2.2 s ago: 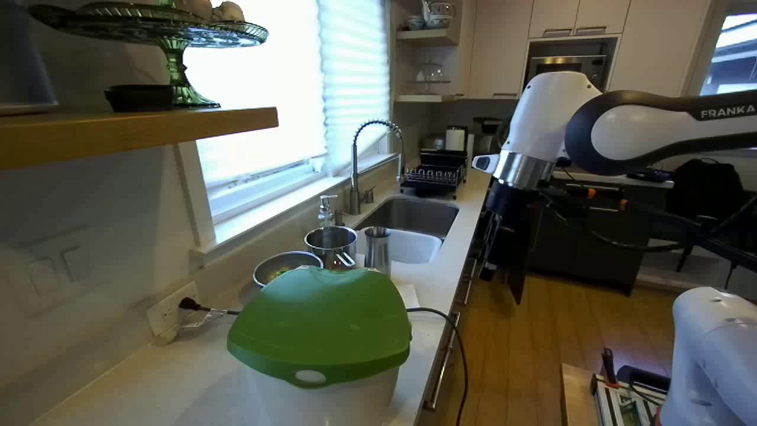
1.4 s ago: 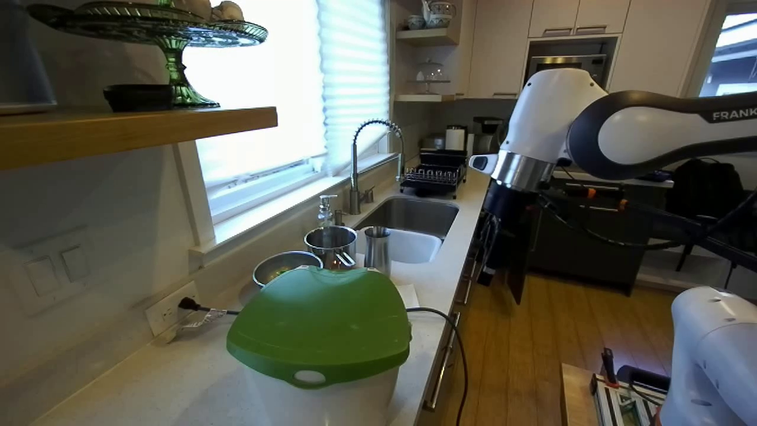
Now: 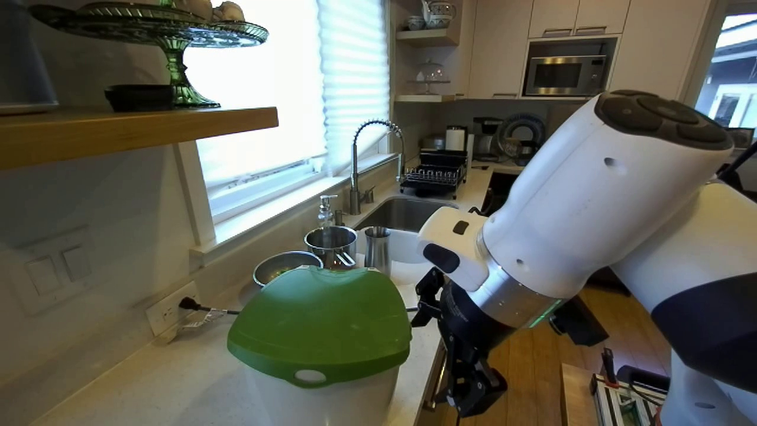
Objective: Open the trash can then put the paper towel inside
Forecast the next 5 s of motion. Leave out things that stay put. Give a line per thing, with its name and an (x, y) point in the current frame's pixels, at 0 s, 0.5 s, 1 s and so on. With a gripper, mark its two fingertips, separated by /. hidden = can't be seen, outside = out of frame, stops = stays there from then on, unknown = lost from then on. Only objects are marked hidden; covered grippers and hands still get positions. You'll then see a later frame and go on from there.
green trash can lid: (321, 324) (321, 324) (321, 324) (321, 324) (321, 324) (321, 324) (320, 321) (317, 306) (317, 277) (321, 247) (325, 233)
gripper: (417, 325)/(439, 393) (400, 315)/(425, 382) (364, 324)/(388, 389) (335, 330)/(355, 395) (323, 328)/(343, 392) (322, 319)/(341, 380) (325, 314)/(343, 375) (324, 287)/(338, 351) (334, 227)/(339, 287) (338, 191)/(336, 247) (355, 163)/(348, 212)

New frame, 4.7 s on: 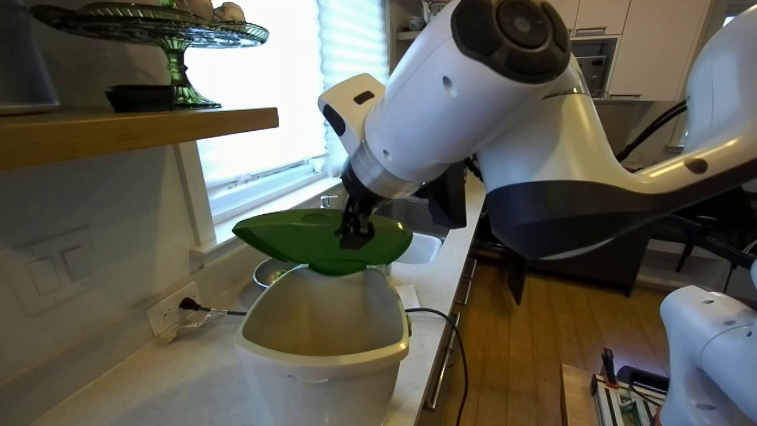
green trash can lid: (323, 239) (327, 228) (330, 223) stops
gripper: (345, 177)/(341, 230) (362, 154)/(354, 201) (377, 142)/(366, 185) (377, 151)/(365, 193) (379, 161)/(367, 204) (386, 179)/(376, 224) (428, 191)/(424, 231) (440, 195)/(437, 234) (460, 190)/(453, 223) (467, 203)/(456, 229) (455, 227)/(441, 247)

